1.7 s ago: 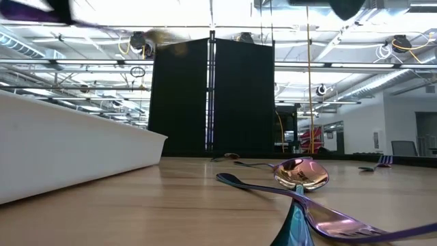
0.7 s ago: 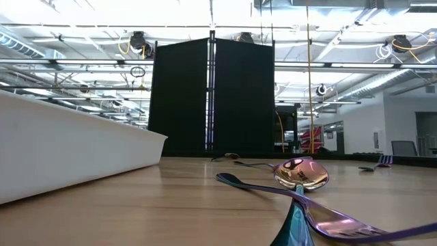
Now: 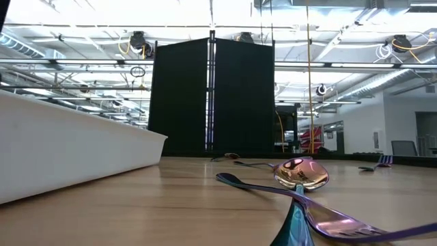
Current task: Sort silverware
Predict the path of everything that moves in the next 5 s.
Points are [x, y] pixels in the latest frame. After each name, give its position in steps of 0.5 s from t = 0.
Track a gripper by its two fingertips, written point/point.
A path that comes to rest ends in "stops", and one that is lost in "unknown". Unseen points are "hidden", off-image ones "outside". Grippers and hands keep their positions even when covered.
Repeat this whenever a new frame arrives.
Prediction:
iridescent teal-handled fork: hidden hidden hidden hidden hidden [285, 5] [279, 6] [273, 6] hidden [100, 3] [54, 19]
robot's left gripper: outside outside outside outside outside outside outside outside outside [164, 14]/[164, 13] [23, 12]/[23, 12]

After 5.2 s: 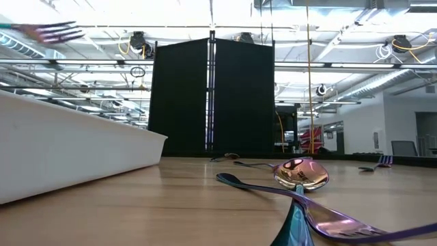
iridescent teal-handled fork: [24, 30] [17, 68] [19, 75] [22, 88] [24, 96] hidden hidden hidden hidden hidden hidden
robot's left gripper: outside outside outside outside outside outside outside outside outside [288, 52]/[279, 39] [303, 140]/[285, 140]

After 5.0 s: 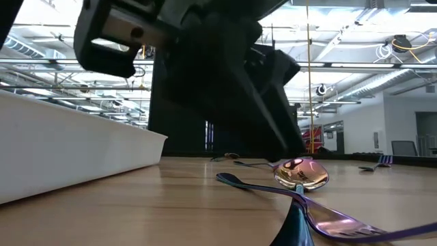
iridescent purple fork: [322, 211] [322, 211] [324, 210] [326, 208] [310, 169] [283, 107] [255, 44] [188, 32] [94, 53] hidden hidden
iridescent teal-handled spoon: [298, 200] [298, 200] [302, 199] [306, 199] [309, 199] [311, 198] [314, 198] stops
robot's left gripper: [303, 140]/[285, 140] [277, 164]/[255, 171] [272, 174]/[249, 182] [263, 185]/[249, 190] [265, 176]/[262, 177] [305, 67]/[303, 66] outside [202, 61]/[201, 60] [91, 58]/[91, 57] outside outside

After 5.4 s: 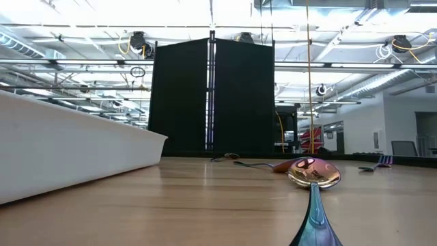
robot's left gripper: outside outside outside [32, 73]/[31, 67] [260, 26]/[270, 10] [250, 34]/[256, 31] [170, 5]/outside outside outside stops
robot's right gripper: outside outside outside outside [357, 41]/[357, 55] [377, 109]/[392, 110] [367, 117]/[381, 116] [349, 109]/[366, 110] [368, 154]/[388, 153] [369, 170]/[390, 171] [371, 170]/[373, 170]

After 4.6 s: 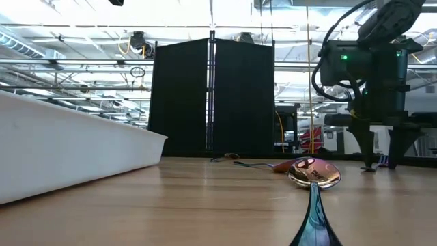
iridescent blue-purple fork: [377, 165] [371, 165] [326, 133] [273, 82] [244, 76] [221, 75] [206, 70] [203, 69] [203, 69] [141, 52] [80, 34]
robot's left gripper: outside outside outside [196, 31]/[201, 17] [208, 61]/[214, 47] [216, 66]/[222, 53] [214, 68]/[221, 55] [218, 60]/[218, 60] [217, 59]/[217, 59] [202, 3]/[202, 3] outside
robot's right gripper: [369, 170]/[389, 171] [368, 170]/[369, 170] [328, 136]/[328, 136] [274, 82]/[274, 82] [245, 77]/[245, 77] [223, 77]/[223, 77] [206, 67]/[206, 67] [204, 66]/[207, 69] [223, 44]/[233, 56] [290, 57]/[299, 66] [319, 13]/[324, 29]

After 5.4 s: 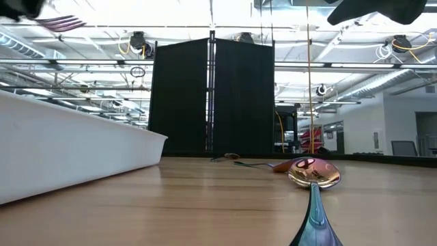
iridescent blue-purple fork: [31, 20] [8, 68] hidden hidden hidden hidden hidden hidden hidden hidden hidden
robot's left gripper: [34, 6]/[34, 5] outside outside outside outside outside outside outside outside outside outside
robot's right gripper: [327, 5]/[330, 23] [325, 5]/[328, 23] [316, 3]/[319, 20] [316, 3]/[319, 21] [316, 4]/[319, 21] [316, 4]/[318, 20] outside outside outside outside outside

